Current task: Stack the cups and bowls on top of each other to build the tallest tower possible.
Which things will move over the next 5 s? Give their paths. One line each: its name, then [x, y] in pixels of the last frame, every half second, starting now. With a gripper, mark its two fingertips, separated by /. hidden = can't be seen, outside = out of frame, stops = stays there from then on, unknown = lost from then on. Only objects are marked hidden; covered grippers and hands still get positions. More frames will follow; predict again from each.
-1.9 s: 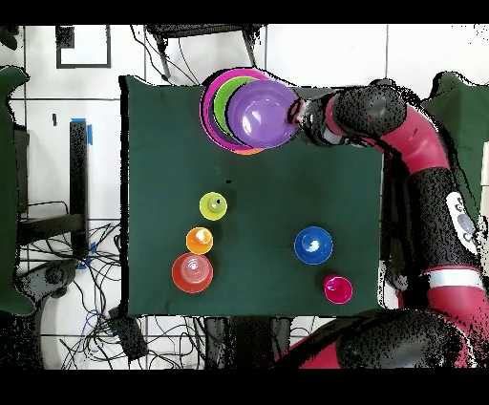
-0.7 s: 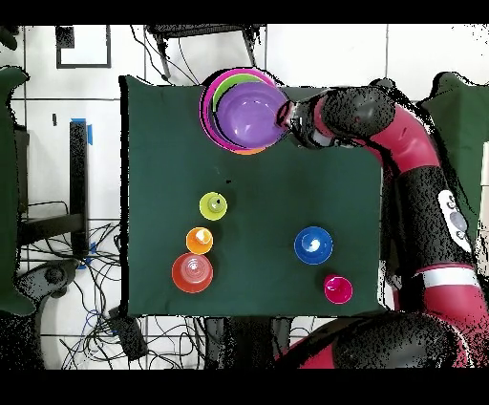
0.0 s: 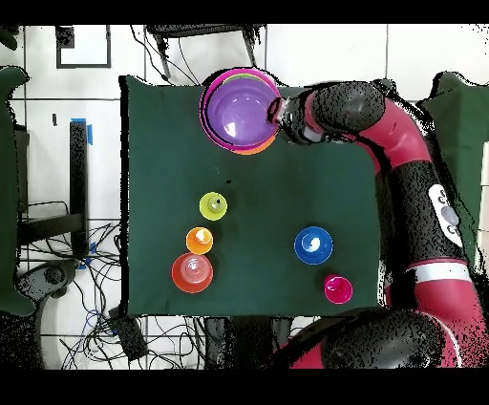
light purple bowl: [242, 112] [238, 104] [242, 94] [243, 98] [244, 101] [248, 101] [247, 100] [245, 97] [244, 97] [245, 97] [250, 102]
gripper: [271, 119]/[271, 119] [266, 110]/[266, 110] [270, 100]/[270, 100] [271, 103]/[271, 103] [265, 99]/[276, 105] [264, 95]/[277, 103] [265, 91]/[279, 98] [261, 85]/[276, 92] [260, 80]/[275, 87] [262, 78]/[277, 85] [264, 69]/[280, 75]

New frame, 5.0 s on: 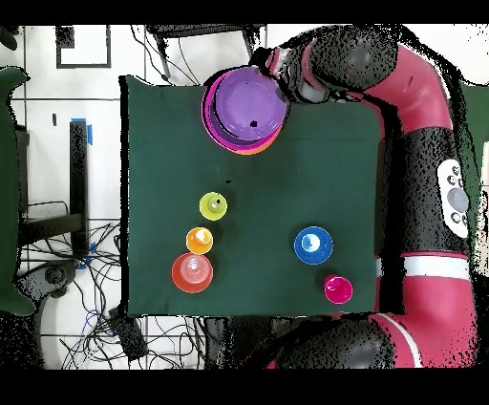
gripper: [264, 68]/[280, 74] [266, 55]/[283, 62] [272, 53]/[290, 60] [272, 75]/[291, 81] [276, 95]/[295, 100] [270, 123]/[288, 128] [257, 154]/[275, 159] [248, 184]/[264, 188] [240, 211]/[255, 215] [234, 214]/[249, 218] [227, 216]/[242, 219]

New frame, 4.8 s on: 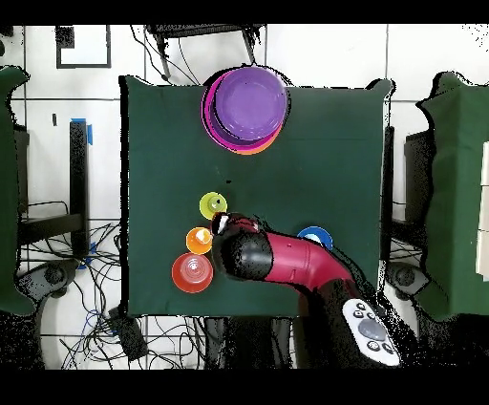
gripper: [228, 215]/[244, 219] [225, 218]/[241, 221] [226, 218]/[241, 221] [222, 216]/[238, 219] [222, 216]/[238, 219] [223, 216]/[238, 219] [220, 221]/[235, 224] [215, 234]/[229, 237] [215, 244]/[229, 246] stops

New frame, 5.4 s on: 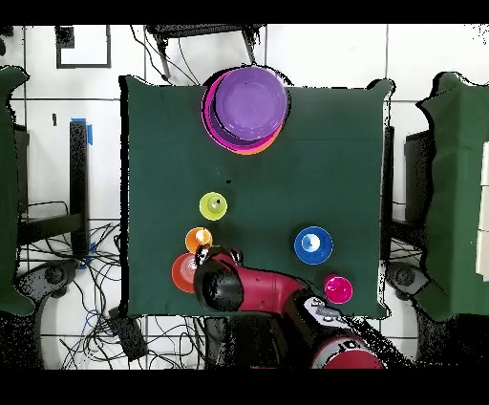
gripper: [210, 245]/[224, 247] [203, 244]/[217, 246] [202, 246]/[217, 248] [200, 250]/[214, 253] [197, 251]/[211, 255] [196, 248]/[210, 251] [197, 241]/[211, 244] [200, 227]/[214, 231] [202, 218]/[217, 221] [208, 207]/[223, 211] [219, 195]/[233, 199]

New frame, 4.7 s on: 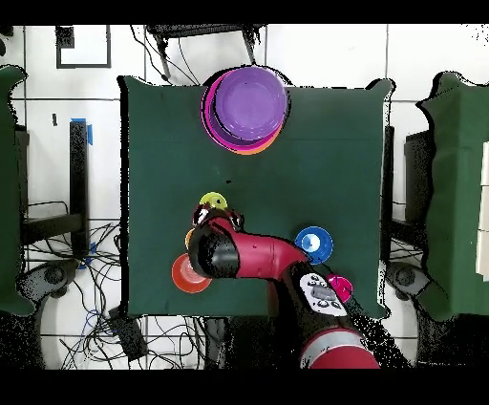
lime green cup: [213, 206] [213, 206] [213, 206] [213, 206] [213, 206] [211, 213] [210, 210] [212, 201] [213, 191] [211, 177] [207, 162]
gripper: [210, 204]/[224, 208] [220, 194]/[234, 199] [224, 199]/[238, 204] [222, 206]/[235, 211] [220, 210]/[234, 215] [223, 217]/[223, 217] [223, 212]/[223, 212] [228, 201]/[228, 201] [230, 195]/[230, 195] [228, 180]/[228, 180] [225, 166]/[225, 166]

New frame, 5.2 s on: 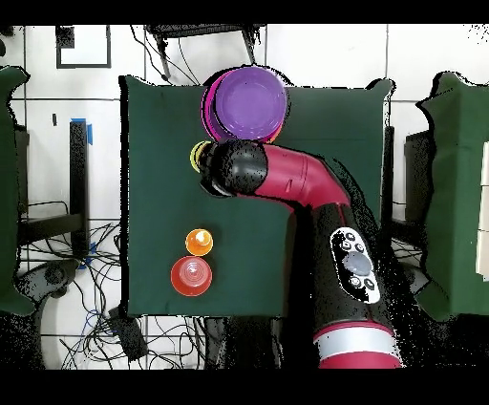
lime green cup: [206, 157] [217, 122] [228, 106] [238, 101] [244, 107] [245, 115] stops
gripper: [226, 159]/[226, 159] [237, 125]/[237, 125] [245, 106]/[245, 106] [254, 104]/[254, 104] [264, 110]/[264, 110] [259, 123]/[259, 123] [259, 121]/[259, 121] [258, 121]/[258, 121] [251, 117]/[265, 125] [256, 117]/[270, 125] [266, 113]/[280, 122]

